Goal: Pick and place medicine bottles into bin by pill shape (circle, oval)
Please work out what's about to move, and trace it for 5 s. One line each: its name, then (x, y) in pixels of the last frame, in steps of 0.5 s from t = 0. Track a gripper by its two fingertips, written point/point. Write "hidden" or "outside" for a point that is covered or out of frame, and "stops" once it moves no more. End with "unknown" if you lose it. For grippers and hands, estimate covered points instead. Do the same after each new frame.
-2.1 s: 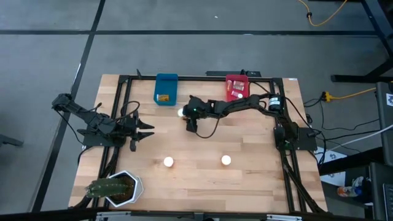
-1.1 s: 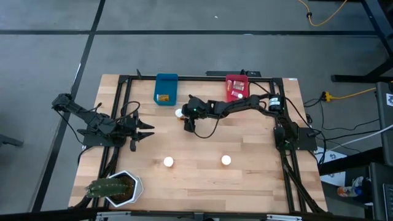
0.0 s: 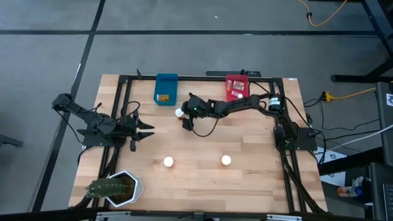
amber pill bottle with white cap: (181, 115) (180, 115) (179, 114) (179, 114) (176, 107) (173, 100) (171, 94) (171, 92) stops
robot's right gripper: (179, 118)/(183, 107) (179, 119)/(182, 108) (177, 117)/(180, 107) (176, 115)/(178, 109) (165, 102)/(167, 95) (164, 94)/(166, 87) (164, 93)/(168, 84) (173, 100)/(176, 91) (189, 101)/(192, 91) (213, 116)/(214, 105) (241, 142)/(246, 133)

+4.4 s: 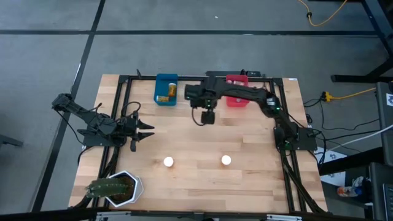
amber pill bottle with white cap: (169, 162) (169, 162) (169, 162) (169, 162) (169, 162) (169, 162) (169, 162) (169, 162) (169, 162) (170, 162) (170, 154)
robot's left gripper: (154, 128)/(154, 133) (154, 128)/(154, 133) (155, 128)/(154, 133) (159, 149)/(158, 153) (158, 162)/(158, 166) (156, 158)/(157, 163) (158, 155)/(158, 165) (164, 157)/(163, 167) (171, 156)/(170, 167) (172, 157)/(171, 166) (175, 156)/(174, 164)
robot's right gripper: (209, 115)/(210, 104) (234, 135)/(238, 125) (243, 159)/(248, 151) stops

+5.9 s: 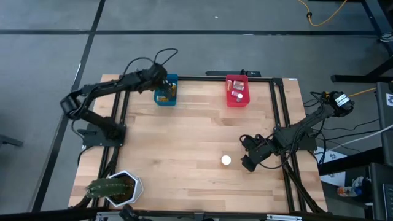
amber pill bottle with white cap: (226, 161) (226, 161) (226, 161) (226, 161) (226, 161) (223, 158) (217, 152) (193, 128) (170, 95) (168, 91) (167, 93)
robot's left gripper: (162, 82)/(167, 86) (161, 86)/(167, 91) (160, 87)/(167, 92) (171, 100)/(175, 108) (173, 112)/(175, 122) (172, 115)/(174, 125) (164, 113)/(167, 123) (160, 112)/(163, 123) stops
robot's right gripper: (241, 160)/(246, 151) (241, 160)/(246, 151) (241, 160)/(246, 151) (238, 169)/(240, 159) (226, 167)/(228, 156) (218, 165)/(220, 154) (214, 157)/(215, 150) (187, 132)/(188, 124) (164, 100)/(166, 94) (162, 92)/(167, 85) (164, 92)/(168, 82)

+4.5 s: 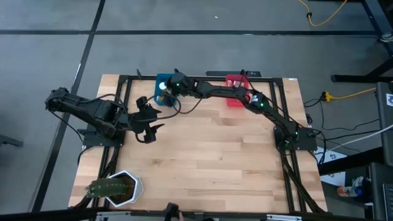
robot's left gripper: (161, 112)/(164, 123) (161, 112)/(163, 123) (149, 108)/(151, 119) (153, 111)/(156, 121) (159, 116)/(160, 127) stops
robot's right gripper: (162, 92)/(167, 85) (164, 92)/(168, 82) (202, 114)/(205, 102) (229, 137)/(230, 126) (233, 129)/(236, 118) (233, 129)/(236, 118) (233, 130)/(236, 118) (237, 140)/(237, 127) (249, 143)/(245, 131) stops

